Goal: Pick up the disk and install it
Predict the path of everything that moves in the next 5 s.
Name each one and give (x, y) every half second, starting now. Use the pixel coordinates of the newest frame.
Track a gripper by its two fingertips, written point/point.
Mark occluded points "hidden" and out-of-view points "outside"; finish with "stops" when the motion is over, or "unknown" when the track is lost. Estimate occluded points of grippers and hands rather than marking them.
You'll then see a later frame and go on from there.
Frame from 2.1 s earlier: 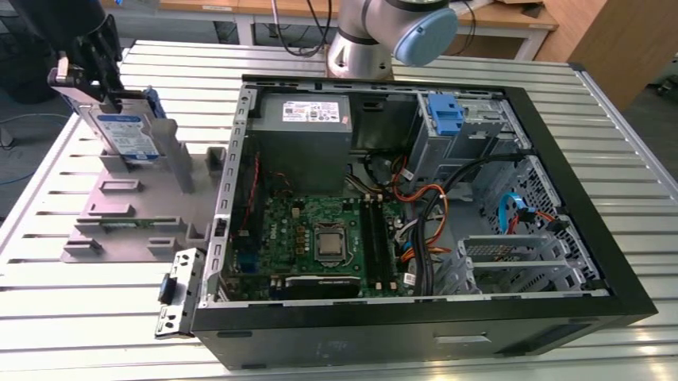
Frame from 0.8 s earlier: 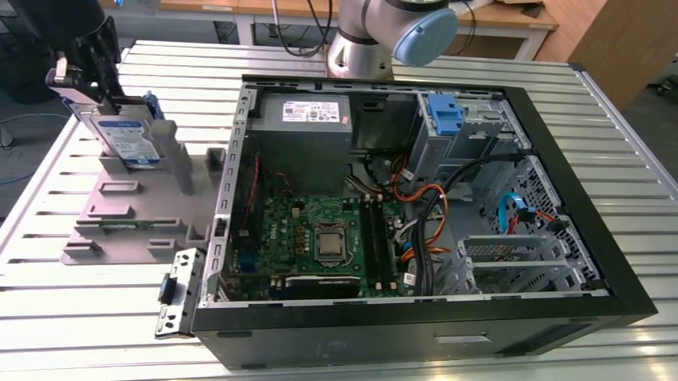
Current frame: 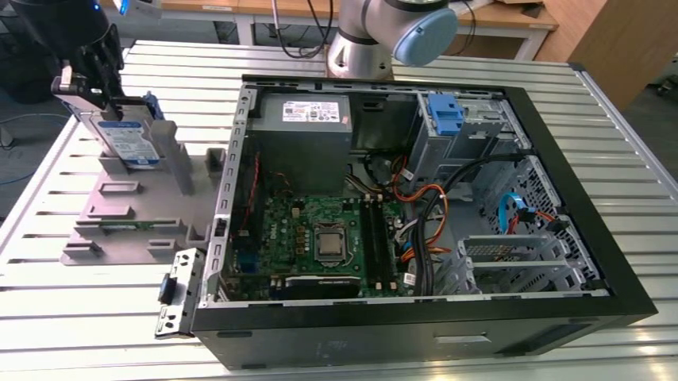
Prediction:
black robot gripper: (112, 121)/(117, 111) (111, 122)/(118, 108) (111, 124)/(120, 106) (110, 125)/(121, 105) (111, 125)/(122, 105) (114, 124)/(124, 103) stops

